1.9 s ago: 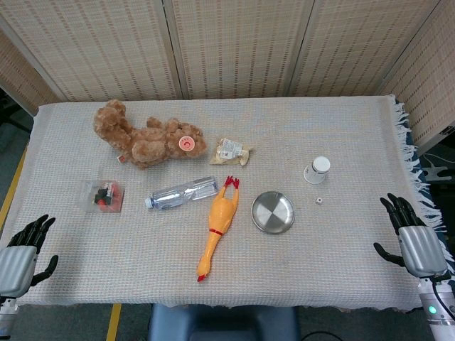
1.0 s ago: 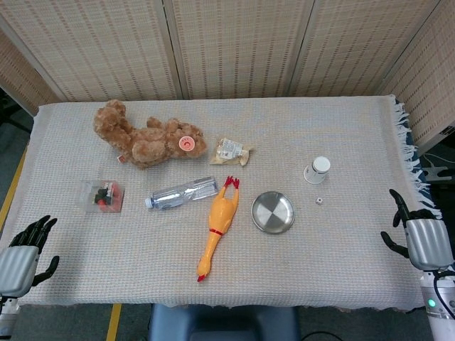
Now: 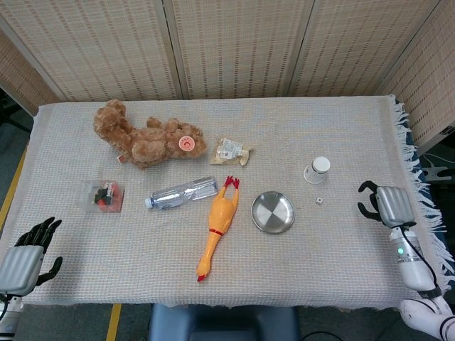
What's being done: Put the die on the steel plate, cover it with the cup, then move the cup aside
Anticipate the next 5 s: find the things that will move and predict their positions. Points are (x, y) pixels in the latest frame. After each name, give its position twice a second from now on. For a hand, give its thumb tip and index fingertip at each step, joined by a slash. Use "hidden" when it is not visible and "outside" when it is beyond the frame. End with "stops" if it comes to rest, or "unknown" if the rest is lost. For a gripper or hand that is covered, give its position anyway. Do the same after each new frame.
small white die: (319, 201) (319, 201) (319, 201) (319, 201) (319, 201) (318, 200) (318, 199) (315, 200) (302, 206) (287, 211) (283, 207)
right robot hand: (359, 204)/(359, 191) (348, 205)/(349, 195) (340, 207)/(341, 201) (326, 208)/(327, 203) (322, 206)/(322, 199) (319, 203)/(319, 196) (318, 203)/(318, 195) (316, 205)/(315, 196) (303, 210)/(302, 203) (290, 214)/(288, 205) (285, 214)/(278, 193)

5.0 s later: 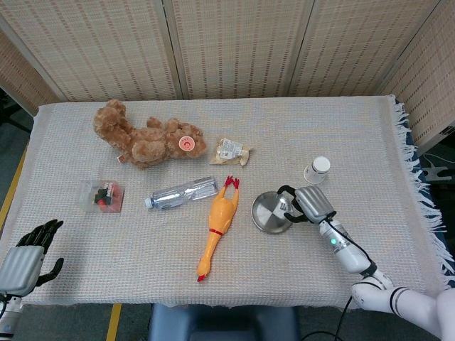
white paper cup: (316, 170) (316, 170) (316, 170) (316, 170) (308, 170) (284, 188) (272, 202) (269, 209) (274, 204) (272, 210) (272, 209)
right robot hand: (285, 214)/(278, 193) (310, 183)/(306, 148) (326, 174)/(326, 141) (318, 175)/(318, 148) (308, 175)/(309, 154) (285, 193)/(284, 173) (273, 207)/(269, 188) (268, 214)/(264, 196) (273, 211)/(269, 193) (271, 217)/(267, 198) (271, 217)/(267, 198)

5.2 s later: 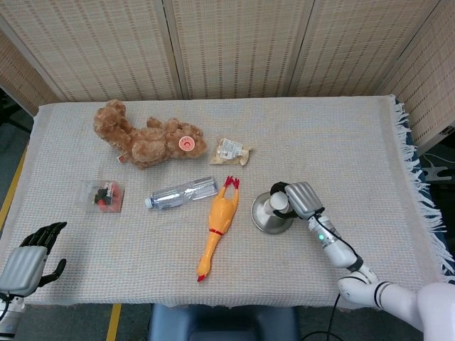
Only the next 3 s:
white paper cup: (276, 205) (269, 217) (272, 211) (294, 205) (320, 200) (322, 201) (313, 203)
right robot hand: (274, 212)/(271, 193) (268, 224)/(263, 206) (271, 219)/(267, 199) (292, 213)/(290, 194) (317, 209)/(318, 190) (327, 211)/(328, 185) (330, 214)/(331, 177)

